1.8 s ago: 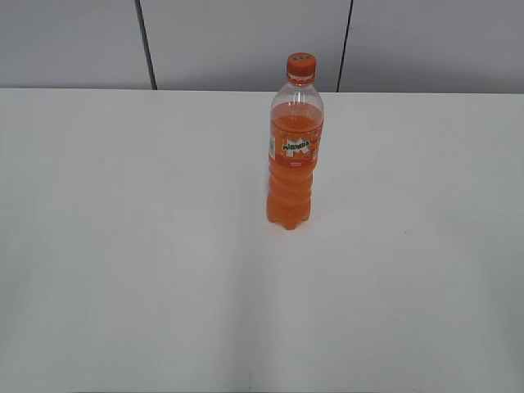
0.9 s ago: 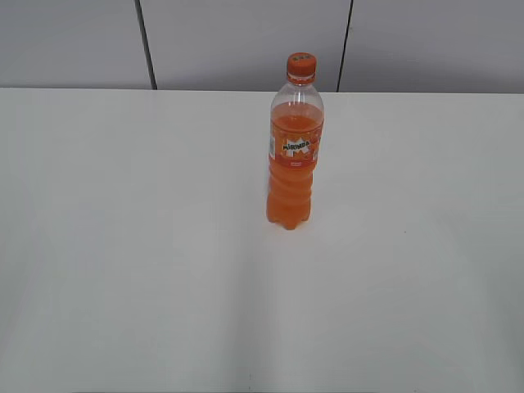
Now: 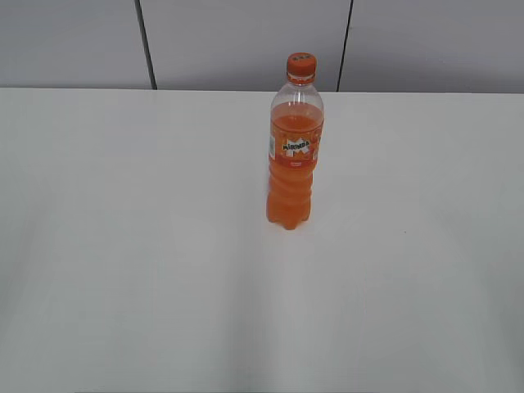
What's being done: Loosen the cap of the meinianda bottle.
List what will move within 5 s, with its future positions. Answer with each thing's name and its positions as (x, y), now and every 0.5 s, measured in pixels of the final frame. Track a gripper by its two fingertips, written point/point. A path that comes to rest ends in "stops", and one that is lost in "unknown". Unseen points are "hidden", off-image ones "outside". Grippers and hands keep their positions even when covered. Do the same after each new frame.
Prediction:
robot's left gripper: outside outside outside outside outside outside/(31, 95) (111, 148)/(136, 168) (167, 157)/(183, 183) (240, 160)/(256, 189) (284, 156)/(301, 185) (298, 156)/(314, 183)

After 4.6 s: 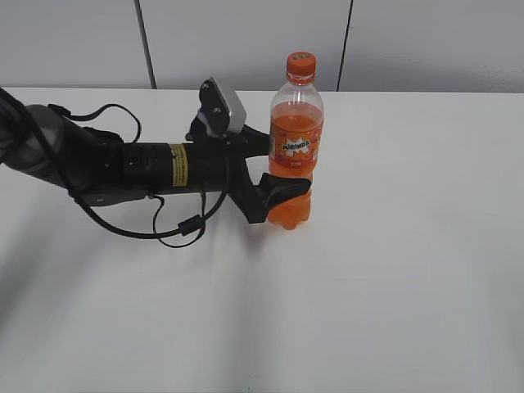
robot's left gripper: (288, 153)/(305, 181) (298, 156)/(313, 180) stops
robot's right gripper: outside outside outside outside outside outside (461, 17)/(493, 20) (316, 2)/(350, 2) (294, 43)/(329, 39) (289, 52)/(325, 48) (286, 65)/(321, 60)

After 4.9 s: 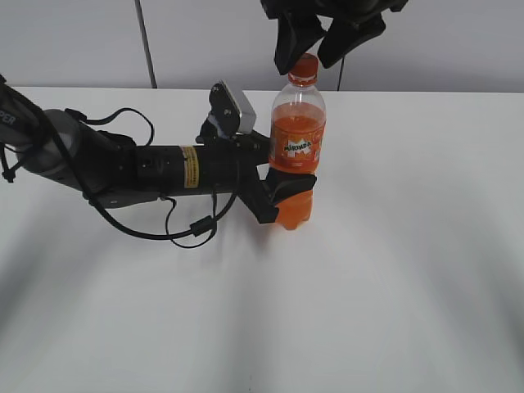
robot's right gripper: (286, 65)/(321, 60) (287, 72)/(320, 68) (294, 73)/(313, 67) (304, 79)/(303, 60) (306, 79)/(300, 59) (312, 76)/(297, 56) (313, 73)/(296, 54) (313, 71)/(296, 53) (311, 70)/(289, 54) (311, 67)/(287, 57) (308, 64)/(285, 60)

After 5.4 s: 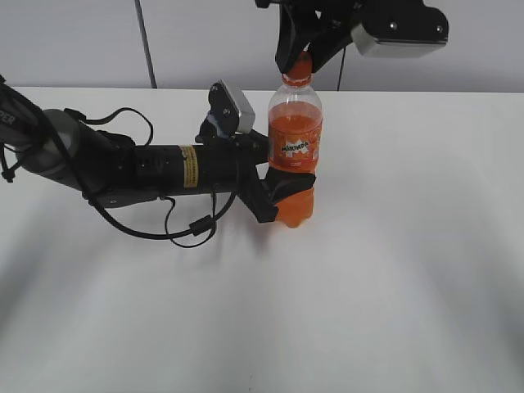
orange bottle cap: (297, 64) (298, 51) (318, 16) hidden hidden hidden (466, 119) (445, 186) (440, 180) (428, 185) (414, 177)
robot's right gripper: (304, 62)/(282, 62) (303, 49)/(281, 48) (330, 17)/(305, 9) (350, 7)/outside (374, 8)/(396, 3) (462, 21)/(483, 23) (451, 126)/(470, 128) (432, 190)/(449, 191) (429, 182)/(447, 183) (420, 185)/(453, 187) (424, 160)/(463, 162)

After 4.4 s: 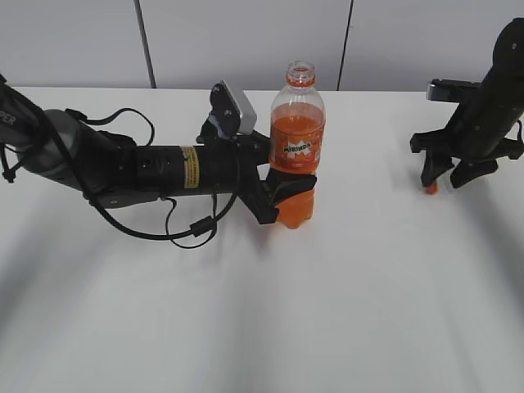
orange bottle cap: (431, 187) (417, 179) (403, 171) stops
robot's left gripper: (299, 157)/(312, 178) (299, 157)/(313, 178) (299, 157)/(313, 178) (299, 157)/(313, 178) (299, 157)/(313, 178) (289, 151)/(308, 184) (244, 156)/(253, 186) (183, 113)/(209, 129) (46, 7)/(90, 28) outside outside
robot's right gripper: (425, 185)/(449, 186) (420, 170)/(459, 172) (449, 130)/(491, 132) (490, 67)/outside (509, 46)/outside (513, 43)/outside outside outside outside outside outside

